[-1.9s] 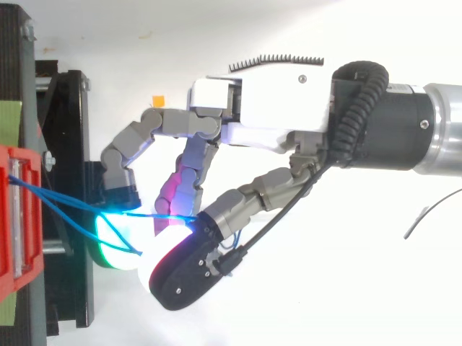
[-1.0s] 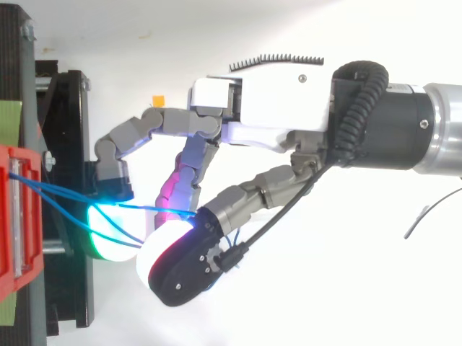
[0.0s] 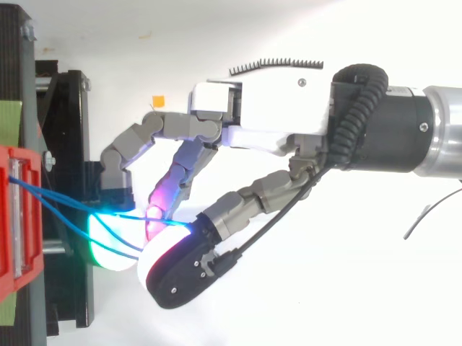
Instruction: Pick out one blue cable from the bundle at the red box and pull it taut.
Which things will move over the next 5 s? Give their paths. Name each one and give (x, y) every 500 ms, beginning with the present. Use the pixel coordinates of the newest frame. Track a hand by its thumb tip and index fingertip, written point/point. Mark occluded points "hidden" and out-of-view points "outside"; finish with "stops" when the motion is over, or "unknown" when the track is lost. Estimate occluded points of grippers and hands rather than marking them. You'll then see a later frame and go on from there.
blue cable: (131, 218) (132, 218) (134, 216) (134, 216) (133, 216) (133, 216) (134, 216) (134, 216) (134, 217) (135, 220) (137, 226)
blue cable: (119, 238) (120, 237) (124, 232) (125, 233) (123, 234) (124, 233) (126, 232) (127, 231) (127, 230) (128, 233) (133, 236)
blue cable: (108, 248) (109, 248) (111, 249) (112, 253) (111, 256) (111, 254) (111, 252) (112, 252) (112, 251) (112, 255) (115, 257)
robot hand: (149, 290)/(115, 265) (150, 288)/(118, 265) (157, 293)/(124, 264) (162, 297)/(124, 264) (150, 277)/(121, 265) (141, 268)/(122, 266) (144, 276)/(126, 266) (149, 283)/(130, 266) (154, 289)/(133, 267) (157, 291)/(133, 270) (176, 310)/(143, 275)

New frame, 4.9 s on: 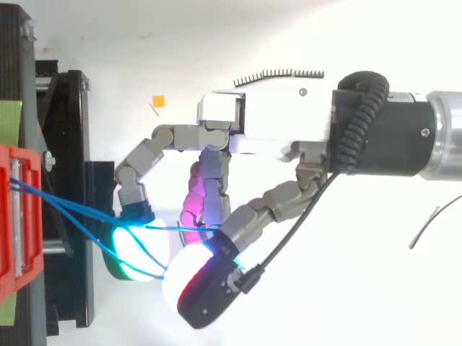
blue cable: (137, 226) (138, 225) (139, 221) (142, 227) (144, 223) (144, 223) (146, 223) (147, 222) stops
blue cable: (133, 236) (133, 237) (131, 232) (134, 234) (139, 229) (140, 223) stops
robot hand: (176, 310)/(143, 275) (176, 309)/(141, 274) (165, 297)/(140, 271) (176, 303)/(152, 274) (197, 308)/(162, 272) (199, 299)/(172, 272) (204, 300)/(178, 270) (207, 300)/(179, 268) (201, 293)/(175, 268) (193, 280)/(174, 267) (197, 282)/(177, 265)

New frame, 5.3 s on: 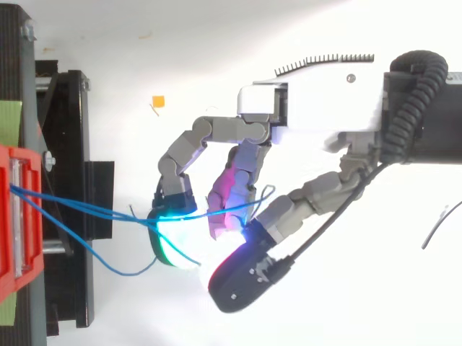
blue cable: (152, 220) (153, 218) (154, 216) (155, 215) (163, 215) (170, 217) (169, 216) (170, 212) (175, 209) (184, 200) (182, 179)
blue cable: (140, 221) (140, 220) (140, 219) (140, 217) (142, 216) (144, 218) (144, 219) (144, 218) (145, 216) (147, 209) (144, 191)
blue cable: (111, 268) (111, 265) (111, 262) (111, 260) (112, 260) (113, 262) (113, 262) (113, 262) (113, 261) (114, 255) (115, 243)
robot hand: (212, 298)/(183, 263) (213, 298)/(182, 262) (215, 299)/(181, 262) (215, 297)/(181, 261) (221, 297)/(189, 259) (225, 291)/(195, 260) (213, 274)/(195, 260) (227, 285)/(200, 255) (241, 293)/(206, 251) (249, 287)/(213, 243) (238, 258)/(207, 220)

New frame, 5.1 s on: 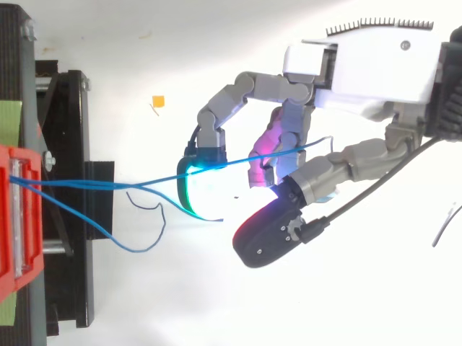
blue cable: (182, 176) (178, 176) (176, 169) (176, 155) (171, 147) (162, 136) (156, 140) (158, 173) (167, 194) (173, 195) (172, 190)
blue cable: (143, 188) (143, 192) (142, 187) (140, 174) (139, 168) (136, 155) (132, 157) (131, 193) (133, 209) stops
blue cable: (115, 241) (114, 246) (113, 240) (114, 225) (115, 220) (117, 204) (117, 201) (117, 229) (113, 246) (108, 253) (109, 254)
robot hand: (235, 252)/(206, 216) (229, 250)/(200, 214) (222, 239)/(196, 206) (213, 214)/(192, 192) (203, 196)/(185, 182) (191, 156)/(179, 164) (177, 123)/(173, 158) (168, 166)/(165, 186) (177, 198)/(174, 205) (189, 216)/(184, 213) (188, 203)/(186, 213)

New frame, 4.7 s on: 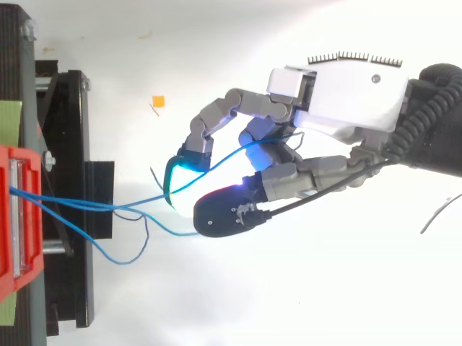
blue cable: (173, 192) (172, 189) (170, 182) (172, 163) (167, 136) (164, 119) (162, 104) (159, 93) (160, 97) (165, 116) (166, 129)
blue cable: (137, 212) (136, 209) (136, 201) (137, 185) (136, 153) (135, 136) (134, 122) (133, 111) (133, 115) (136, 138) (137, 153)
blue cable: (107, 257) (111, 252) (111, 250) (112, 239) (116, 203) (117, 187) (117, 178) (117, 174) (117, 185) (116, 201) (114, 218)
robot hand: (192, 223)/(185, 213) (185, 190)/(186, 212) (182, 187)/(185, 204) (188, 178)/(182, 190) (193, 117)/(188, 159) (196, 80)/(190, 134) (199, 56)/(191, 112) (199, 52)/(191, 94) (195, 63)/(188, 97) (191, 117)/(179, 120) (188, 81)/(175, 134)

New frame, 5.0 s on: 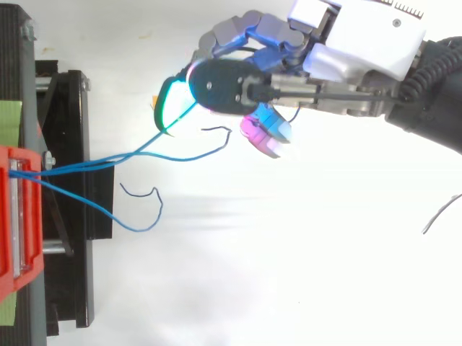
blue cable: (166, 129) (167, 132) (167, 141) (167, 146) (167, 147) (169, 151) (171, 159) (172, 167) (173, 170) (174, 172) (175, 177)
blue cable: (137, 153) (137, 157) (139, 166) (140, 173) (140, 173) (139, 176) (139, 186) (138, 195) (137, 198) (137, 198) (136, 204)
blue cable: (114, 218) (114, 222) (114, 230) (114, 237) (115, 236) (115, 236) (113, 242) (112, 248) (111, 249) (110, 251) (109, 257)
robot hand: (188, 81)/(175, 134) (183, 114)/(176, 137) (184, 125)/(174, 146) (186, 97)/(170, 154) (182, 107)/(170, 152) (180, 136)/(170, 152) (182, 161)/(168, 158) (183, 185)/(165, 163) (186, 198)/(169, 168) (187, 200)/(173, 173) (182, 198)/(173, 179)

